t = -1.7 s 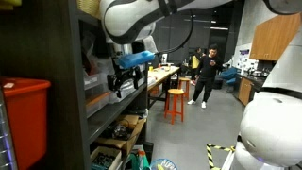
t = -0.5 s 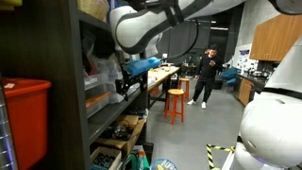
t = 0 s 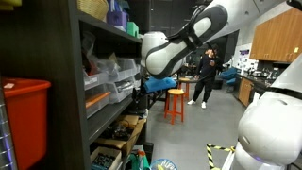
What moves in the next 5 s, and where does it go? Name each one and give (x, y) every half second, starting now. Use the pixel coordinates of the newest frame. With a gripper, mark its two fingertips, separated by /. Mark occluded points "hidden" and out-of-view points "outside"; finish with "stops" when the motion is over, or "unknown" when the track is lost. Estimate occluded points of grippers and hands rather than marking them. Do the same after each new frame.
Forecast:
gripper: (153, 103)/(139, 106) (156, 99)/(142, 97) (156, 90)/(142, 86) (157, 85)/(144, 79) (169, 70)/(159, 62) (169, 48)/(161, 38) (173, 46)/(164, 36) (172, 46)/(164, 36) (169, 50)/(160, 42) (168, 56)/(158, 49) (169, 57)/(159, 49)

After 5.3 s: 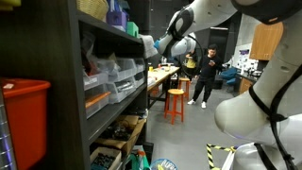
gripper: (169, 57)/(159, 49) (171, 51)/(162, 43) (167, 55)/(157, 50) (166, 53)/(156, 49) (167, 52)/(157, 48) (167, 52)/(157, 48) (166, 51)/(156, 48) (163, 42)/(152, 39) (157, 43)/(147, 43) (156, 37)/(146, 38) (154, 36)/(144, 38)

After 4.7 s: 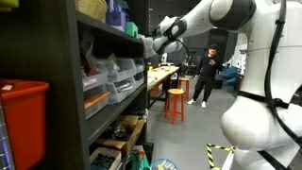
translucent bubble wrap bag: (147, 43) (147, 43) (147, 43) (146, 42) (146, 41) (146, 41) (146, 41) (146, 41) (147, 37) (149, 36) (152, 38)
gripper: (155, 35)/(145, 37) (154, 36)/(144, 38) (155, 44)/(145, 46) (153, 50)/(144, 53) (148, 48)/(139, 51) (149, 49)/(140, 51) (151, 49)/(142, 51) (147, 50)/(144, 51) (150, 42)/(149, 42) (161, 33)/(160, 33) (165, 32)/(164, 32)

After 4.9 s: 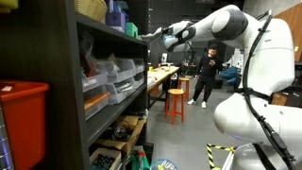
translucent bubble wrap bag: (150, 36) (159, 46) (168, 55) (172, 62) (164, 63) (159, 62) (154, 61) (152, 60) (150, 56) (148, 53) (144, 54)
gripper: (164, 32)/(163, 32) (173, 34)/(173, 34) (181, 44)/(181, 44) (173, 48)/(173, 48) (164, 48)/(164, 48) (159, 47)/(159, 47) (151, 47)/(151, 47) (151, 43)/(151, 43) (152, 38)/(151, 38) (148, 32)/(148, 33) (143, 35)/(143, 35)

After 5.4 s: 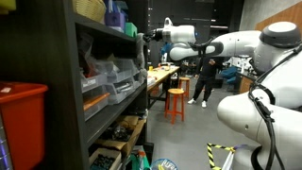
translucent bubble wrap bag: (141, 57) (139, 59) (140, 59) (145, 58) (149, 55) (149, 53) (146, 54) (144, 56) (141, 59) stops
gripper: (139, 36)/(139, 36) (136, 37)/(135, 37) (135, 38)/(135, 38) (144, 38)/(144, 39) (148, 36)/(148, 37) (150, 31)/(149, 32) (145, 34)/(145, 34) (142, 37)/(142, 37) (140, 39)/(140, 39) (139, 40)/(139, 41) (139, 37)/(139, 37)

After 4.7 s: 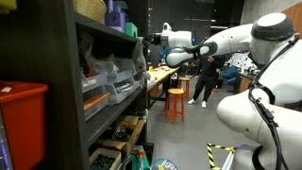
translucent bubble wrap bag: (140, 60) (139, 61) (138, 62) (137, 62) (137, 64) (139, 63) (141, 59) (153, 44) (159, 43) (151, 49) (148, 51)
gripper: (139, 40)/(138, 40) (139, 36)/(139, 37) (136, 40)/(136, 40) (135, 39)/(135, 39) (135, 41)/(135, 41) (137, 37)/(137, 37) (139, 35)/(139, 36) (153, 21)/(152, 21) (160, 21)/(160, 21) (152, 29)/(152, 30) (147, 34)/(147, 34)

